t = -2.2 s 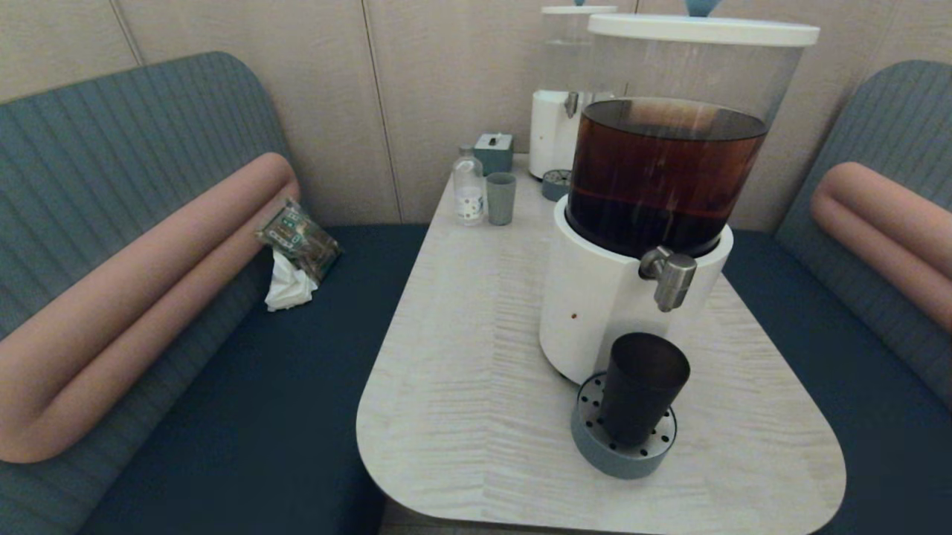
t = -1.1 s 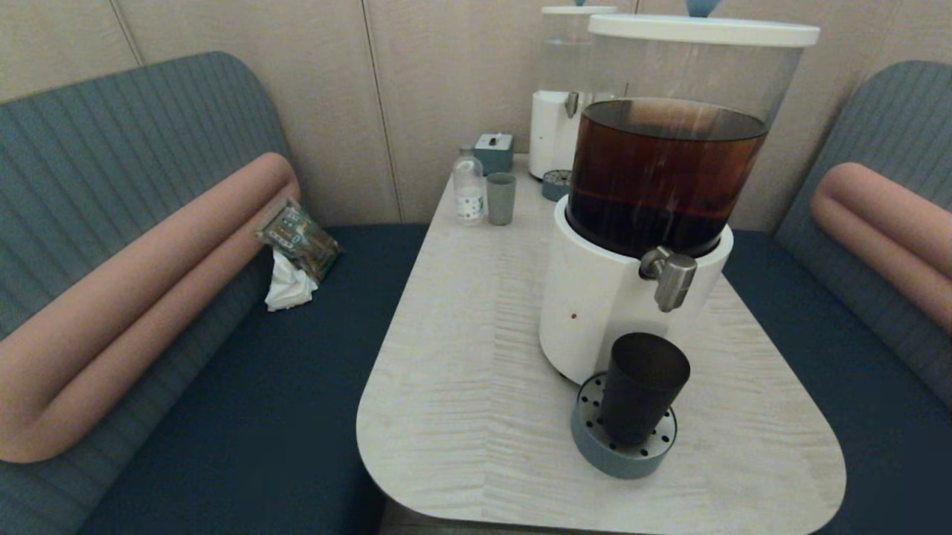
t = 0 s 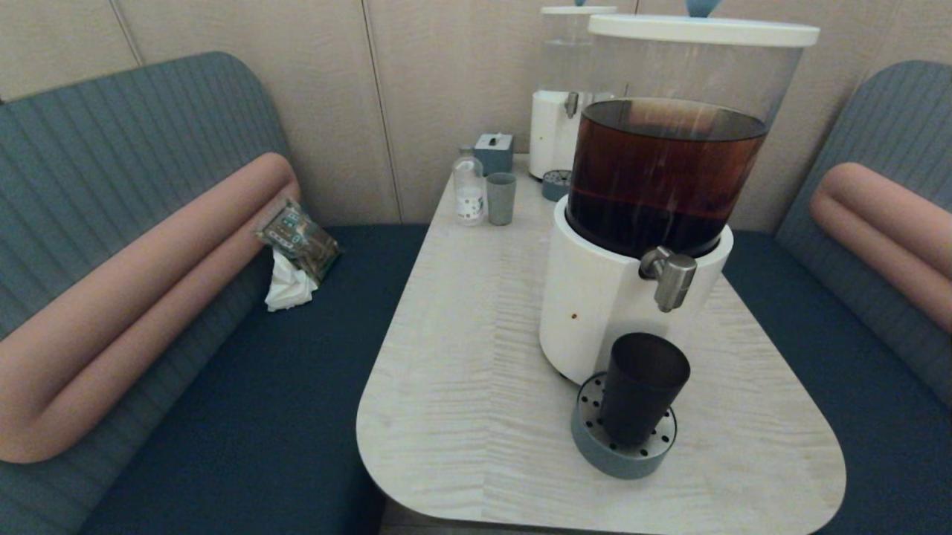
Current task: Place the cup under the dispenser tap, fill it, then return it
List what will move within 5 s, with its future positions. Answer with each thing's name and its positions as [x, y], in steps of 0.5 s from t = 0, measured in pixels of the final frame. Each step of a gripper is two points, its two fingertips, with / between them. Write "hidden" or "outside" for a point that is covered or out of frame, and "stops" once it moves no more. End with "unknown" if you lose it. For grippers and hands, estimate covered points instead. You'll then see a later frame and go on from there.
robot's right gripper: outside outside outside outside outside outside outside outside [900, 207]/[901, 207] [815, 198]/[817, 198] [762, 201]/[763, 201]

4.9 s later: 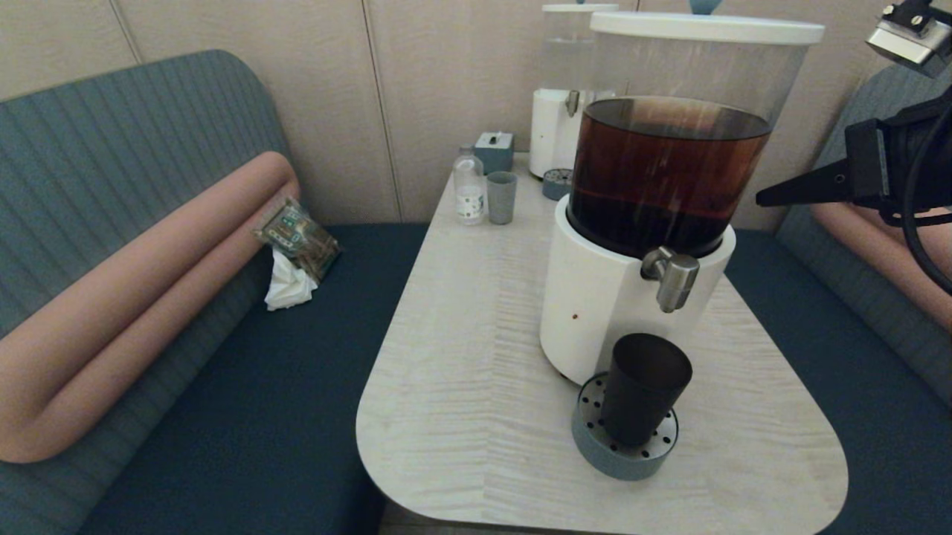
robot's right gripper: [768, 199]/[769, 199] [740, 221]/[741, 221] [739, 235]/[740, 235] [727, 240]/[729, 240] [728, 237]/[730, 237] [735, 221]/[737, 221] [726, 226]/[728, 225] [708, 241]/[709, 241] [696, 248]/[697, 248] [690, 251]/[691, 251] [686, 254]/[687, 254]

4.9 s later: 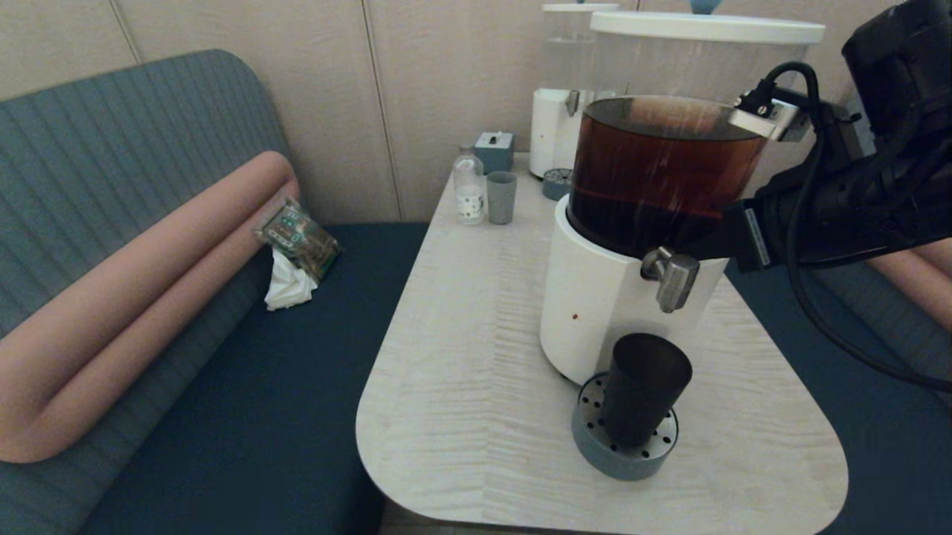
robot's right gripper: [688, 255]/[690, 254] [677, 248]/[678, 248] [669, 258]/[671, 257] [667, 252]/[668, 252] [668, 242]/[669, 242] [660, 246]/[662, 245] [659, 247]/[660, 246] [657, 241]/[658, 240] [659, 244]/[660, 243] [659, 245]/[661, 244] [642, 235]/[643, 234]

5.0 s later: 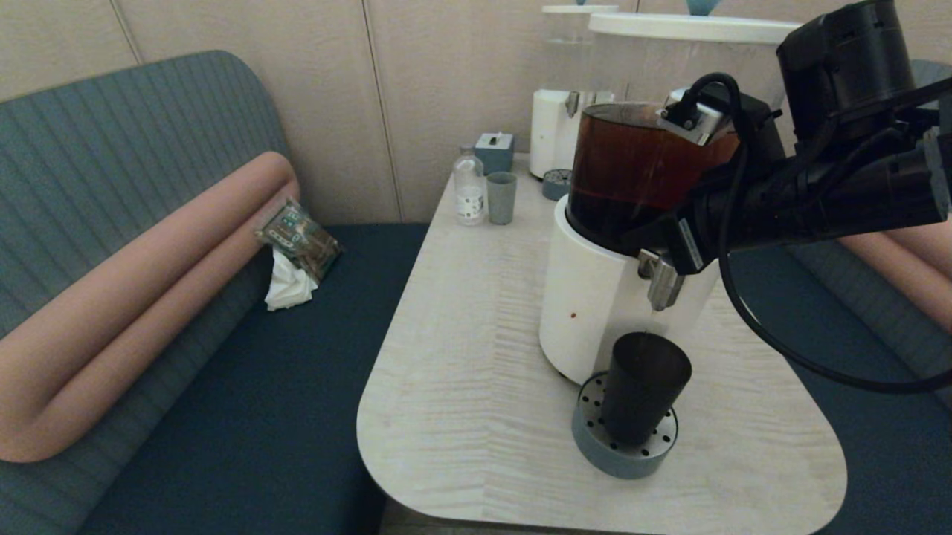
robot's right gripper: [642, 235]/[643, 234] [643, 224]/[645, 223] [667, 198]/[668, 197] [770, 177]/[772, 176] [951, 176]/outside outside outside outside stops

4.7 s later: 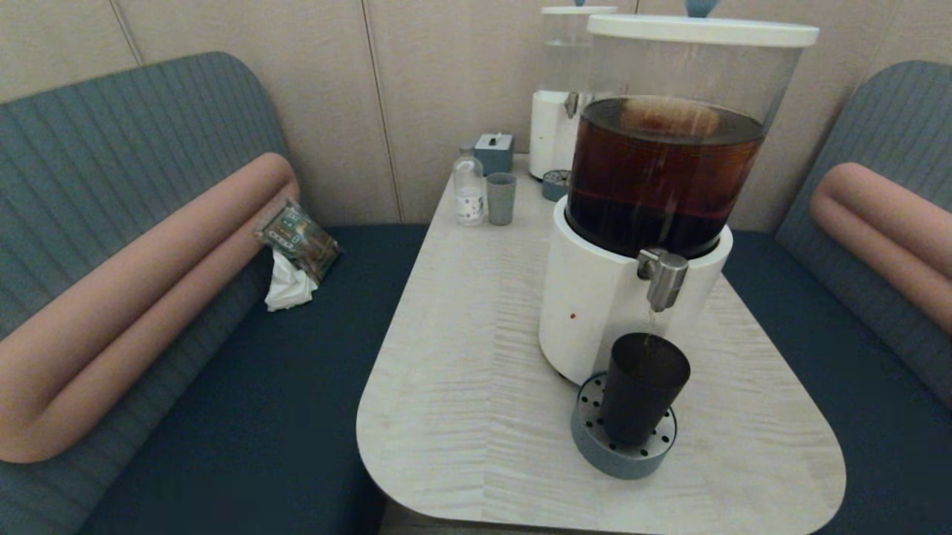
robot's left gripper: outside outside outside outside outside outside outside outside [309, 135]/[310, 134] [420, 212]/[421, 212] [456, 230]/[457, 231]

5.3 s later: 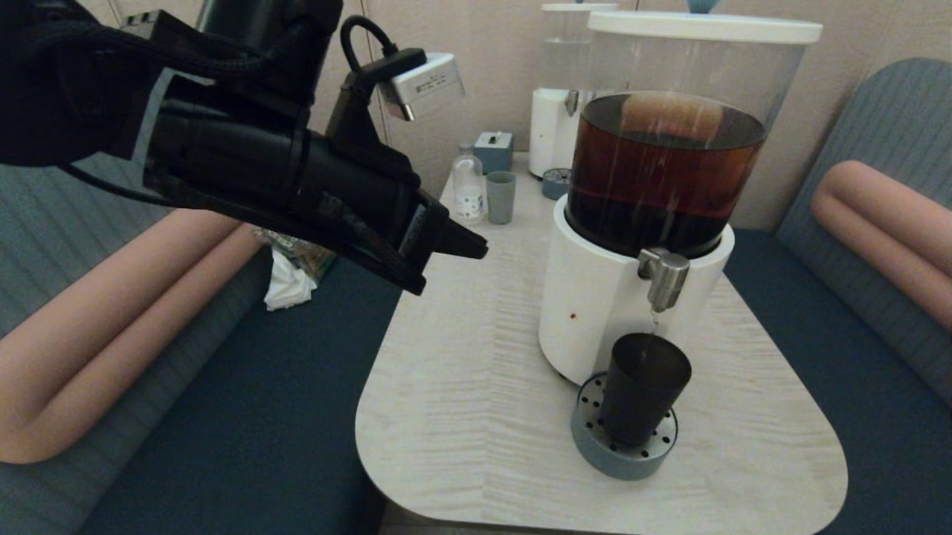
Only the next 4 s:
robot's left gripper: [484, 240]/[485, 241] [525, 248]/[526, 250] [577, 263]/[578, 264] [585, 264]/[586, 265] [590, 246]/[591, 247] [611, 258]/[613, 259] [623, 249]/[625, 251] [630, 247]/[631, 248] [633, 243]/[634, 244]

